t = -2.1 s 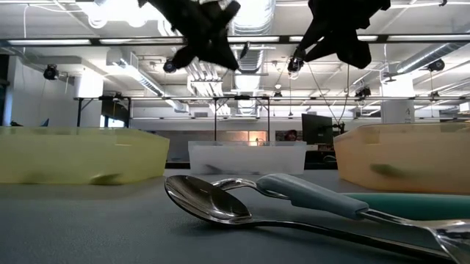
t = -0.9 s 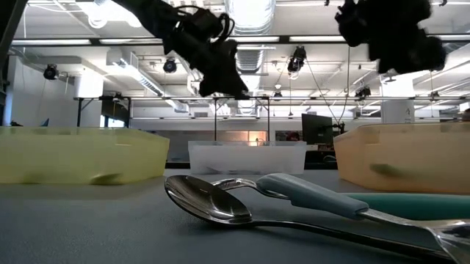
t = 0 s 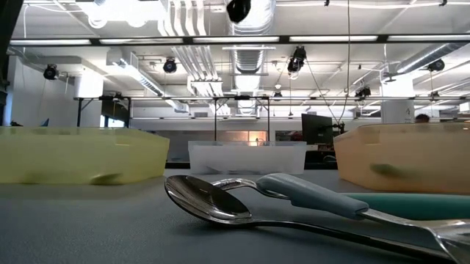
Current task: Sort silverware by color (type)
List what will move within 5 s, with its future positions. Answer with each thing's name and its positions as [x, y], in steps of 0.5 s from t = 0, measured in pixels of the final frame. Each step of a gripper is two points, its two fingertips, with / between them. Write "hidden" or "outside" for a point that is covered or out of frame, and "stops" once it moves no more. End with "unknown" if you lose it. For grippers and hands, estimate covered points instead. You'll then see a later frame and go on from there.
teal-handled utensil: hidden hidden hidden hidden hidden hidden [437, 48] [444, 161] [426, 171] stops
robot's left gripper: outside outside outside outside outside outside outside outside [195, 14]/outside [158, 62]/[140, 36] outside
robot's right gripper: outside outside outside outside outside outside outside [444, 96]/[442, 94] [426, 79]/[428, 79] [412, 81]/[414, 84] [389, 73]/[393, 79]

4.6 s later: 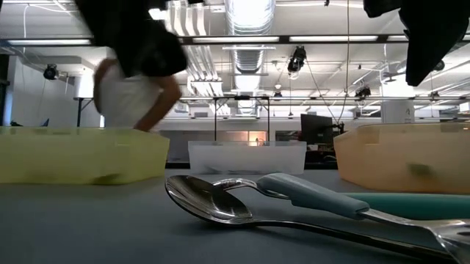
robot's left gripper: [124, 72]/[102, 46] outside outside outside outside outside outside outside outside outside outside
robot's right gripper: [411, 82]/[413, 85] [385, 72]/[389, 79] [381, 92]/[387, 99] [368, 71]/[376, 81] [341, 36]/[353, 49] outside outside outside outside outside outside

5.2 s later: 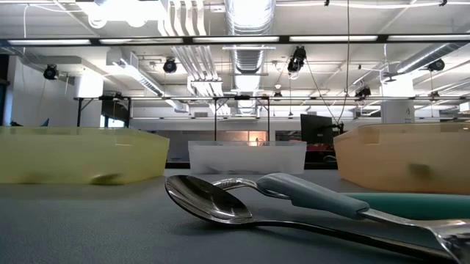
all-metal spoon: [268, 216] [268, 216] [268, 216] [268, 216] [268, 216] [268, 216] [268, 216] [268, 216] [257, 221] stops
grey-handled utensil: [367, 211] [367, 211] [367, 211] [367, 211] [367, 211] [367, 211] [361, 205] [349, 197] [342, 161] [246, 91] [137, 65]
teal-handled fork: [352, 201] [352, 201] [352, 201] [352, 201] [352, 201] [352, 201] [348, 198] [338, 194] [290, 193] stops
teal-handled spoon: hidden [391, 34] [422, 101] hidden hidden hidden hidden hidden hidden hidden hidden
robot's left gripper: outside outside outside [226, 11]/outside [216, 99]/[192, 62] [281, 151]/[244, 144] [334, 184]/[315, 187] [318, 220]/[307, 228] [306, 177]/[304, 178] [226, 102]/[224, 101] [134, 72]/[132, 71]
robot's right gripper: outside [404, 45]/[405, 47] outside [461, 70]/[456, 75] [442, 54]/[437, 62] [450, 48]/[450, 58] [468, 40]/[464, 51] [468, 41]/[461, 52] [469, 41]/[461, 52] outside outside/[461, 43]

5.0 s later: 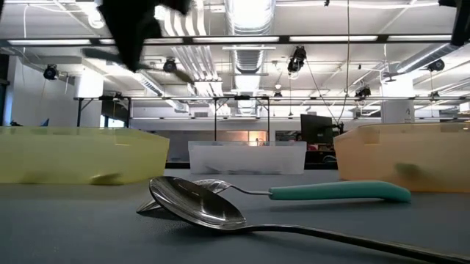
grey-handled utensil: [137, 65] [52, 110] hidden hidden hidden hidden hidden hidden hidden hidden hidden
teal-handled fork: [290, 193] [290, 193] [290, 193] [290, 193] [290, 193] [290, 193] [288, 193] [287, 193] [287, 193] [287, 193] [338, 136]
robot's left gripper: [134, 72]/[132, 71] [58, 118]/[57, 118] [46, 145]/[43, 146] [97, 98]/[93, 92] [106, 84]/[97, 69] [108, 83]/[99, 68] [108, 84]/[99, 69] [114, 85]/[106, 73] [114, 85]/[106, 73] [114, 86]/[106, 73] [106, 101]/[98, 90]
robot's right gripper: outside/[461, 43] [405, 24]/[404, 37] [350, 17]/[361, 35] [344, 51]/[353, 70] [372, 113]/[356, 125] [351, 160]/[336, 163] [349, 189]/[338, 188] [340, 183]/[334, 183] [348, 189]/[336, 187] [352, 220]/[337, 214] [347, 159]/[339, 160]

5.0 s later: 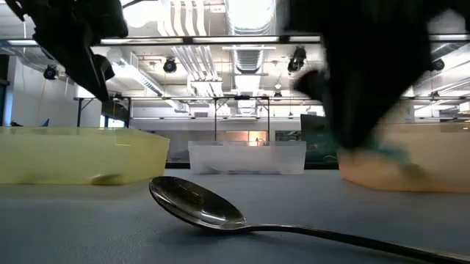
all-metal spoon: [257, 221] [257, 221] [257, 221] [257, 221] [257, 221] [257, 221] [257, 221] [261, 212] [253, 208] [251, 207] [249, 206]
teal-handled fork: [338, 136] [367, 128] [397, 121] [415, 124] [415, 139] [415, 145] stops
robot's left gripper: [106, 101]/[98, 90] [126, 86]/[120, 71] [164, 29]/[160, 3] outside [231, 22]/outside [304, 116]/[286, 91] [301, 217]/[279, 236] [242, 260]/[243, 263] [247, 226]/[247, 226] [251, 118]/[251, 118] [217, 93]/[217, 92]
robot's right gripper: [347, 159]/[339, 160] [389, 81]/[383, 82] [454, 111]/[446, 112] [466, 124]/[457, 125] outside/[444, 121] outside/[447, 122] [468, 116]/[445, 121] [465, 116]/[446, 121] [457, 116]/[440, 119] [441, 105]/[426, 110] [420, 104]/[409, 107]

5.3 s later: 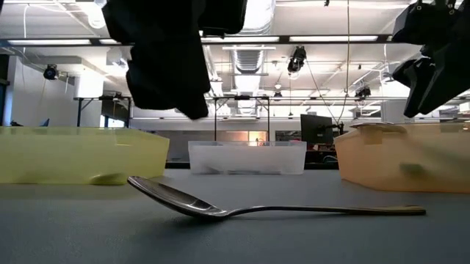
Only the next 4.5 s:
all-metal spoon: [248, 205] [248, 205] [232, 205] [203, 208] [200, 206] [230, 192] [260, 155] [254, 126] [242, 131] [235, 135]
robot's left gripper: [203, 115]/[205, 97] [196, 202]/[182, 190] [165, 227]/[153, 228] [145, 232]/[117, 231] outside [153, 231]/[153, 231] [219, 136]/[219, 136] [234, 82]/[234, 82] [233, 103]/[233, 103] [224, 113]/[224, 113]
robot's right gripper: [421, 110]/[410, 113] [426, 133]/[414, 133] [430, 148]/[418, 146] [429, 148]/[416, 146] [430, 148]/[416, 146] [429, 148]/[416, 146] [426, 146]/[413, 145] [420, 145]/[408, 143] [398, 139]/[392, 138] [381, 132]/[378, 130]

